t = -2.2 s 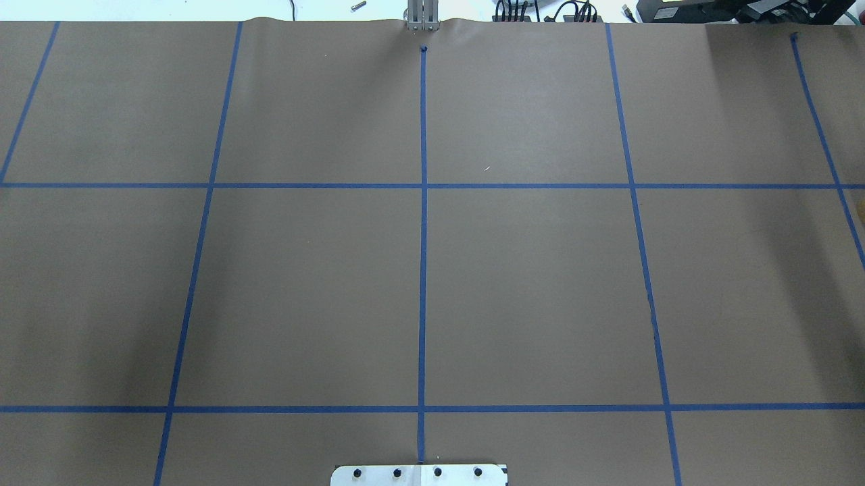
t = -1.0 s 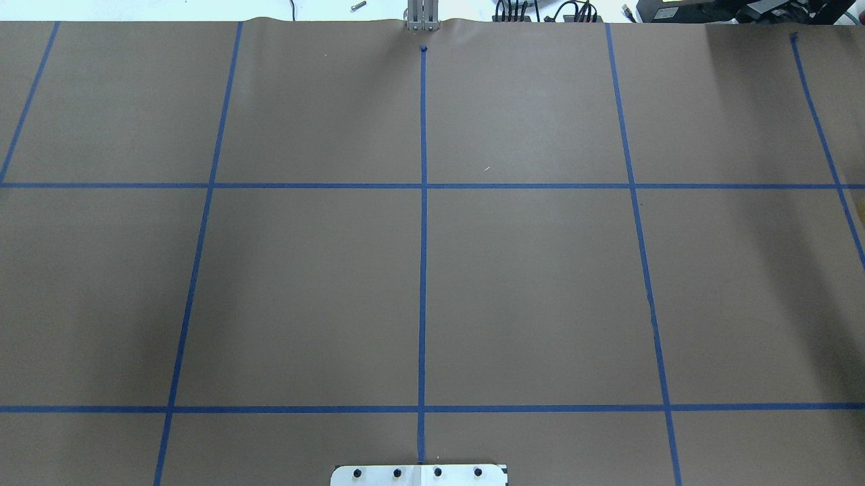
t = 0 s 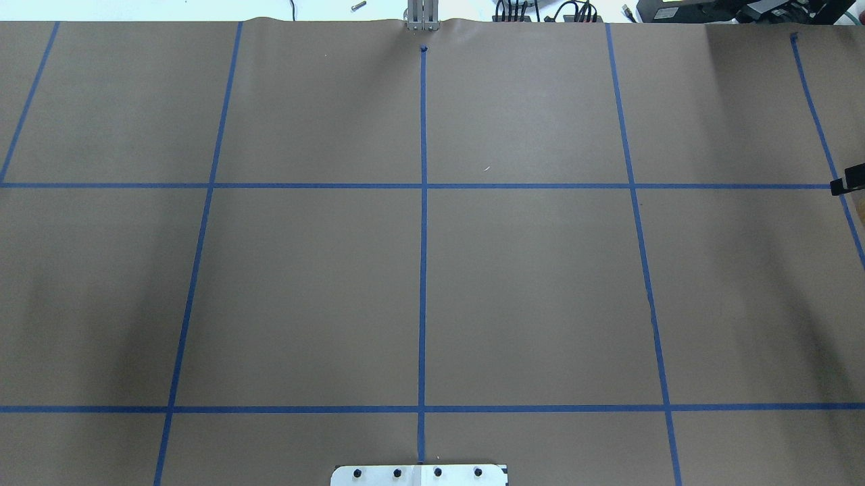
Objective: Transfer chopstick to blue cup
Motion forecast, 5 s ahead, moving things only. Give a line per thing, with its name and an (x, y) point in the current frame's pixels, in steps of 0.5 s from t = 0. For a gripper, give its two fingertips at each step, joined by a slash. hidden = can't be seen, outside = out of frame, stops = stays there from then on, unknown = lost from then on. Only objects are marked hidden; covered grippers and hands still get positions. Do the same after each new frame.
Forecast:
blue cup: hidden hidden hidden hidden hidden hidden (46, 144) (254, 189) (394, 227) (428, 258) (428, 259)
robot's left gripper: outside outside outside outside outside outside (65, 127)/(68, 127) (286, 177)/(289, 177) (419, 219)/(422, 219) (444, 253)/(447, 253) (436, 254)/(454, 254)

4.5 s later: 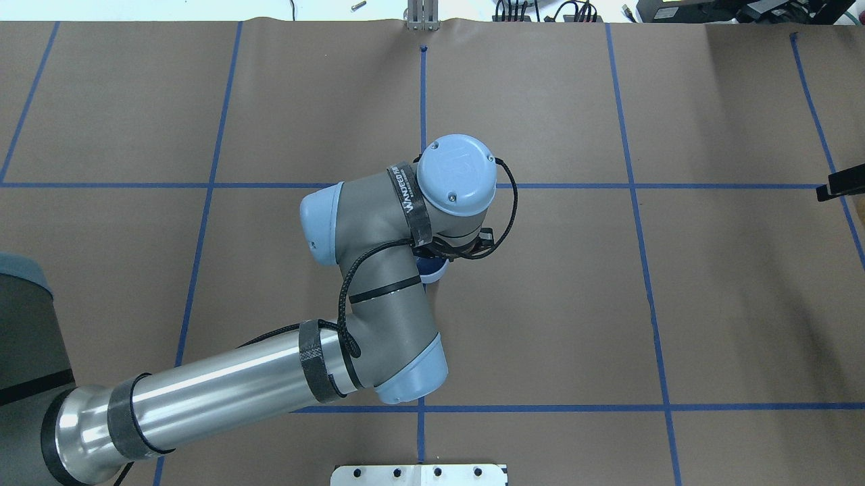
robot's left gripper: (444, 253)/(447, 253) (436, 254)/(454, 254) (345, 170)/(404, 169) (135, 82)/(187, 99) outside outside outside outside stops
robot's right gripper: (822, 194)/outside (821, 195)/outside (830, 189)/outside outside outside outside outside outside outside outside outside

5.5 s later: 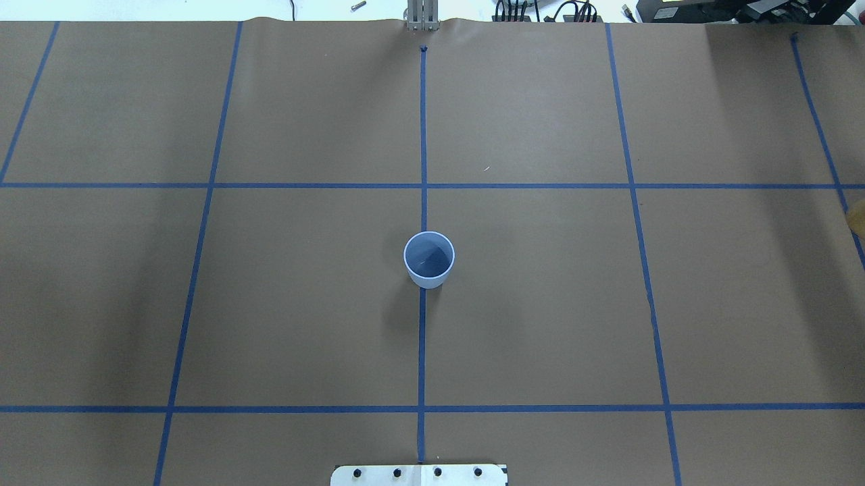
pink chopstick: hidden hidden hidden (637, 152) (517, 172) (458, 187) (443, 215) (440, 226) stops
robot's right gripper: outside outside (831, 63)/(836, 64) (644, 86)/(649, 87) (529, 110)/(535, 111) (470, 130)/(476, 132) (454, 161)/(460, 162) (448, 183)/(454, 184) (437, 187)/(456, 191) (434, 147)/(496, 158) (561, 81)/(623, 78)

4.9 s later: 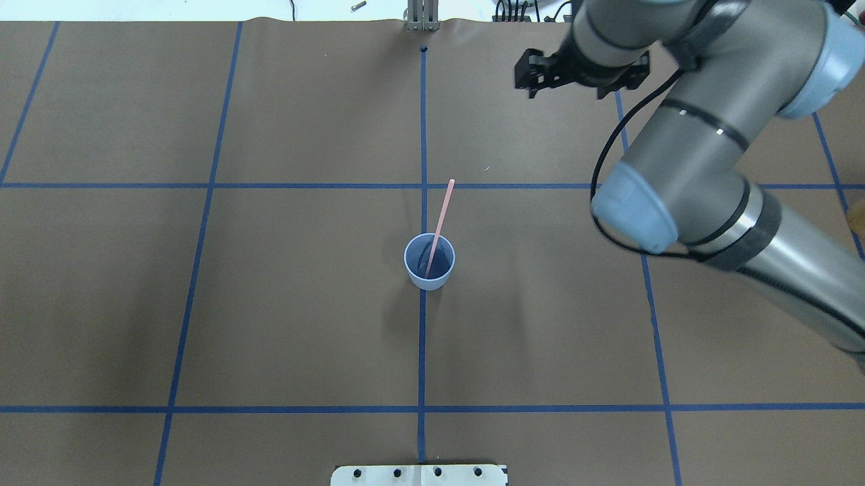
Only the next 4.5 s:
robot's right gripper: (530, 94)/(592, 94) (689, 61)/(745, 51) (846, 112)/outside outside outside stops

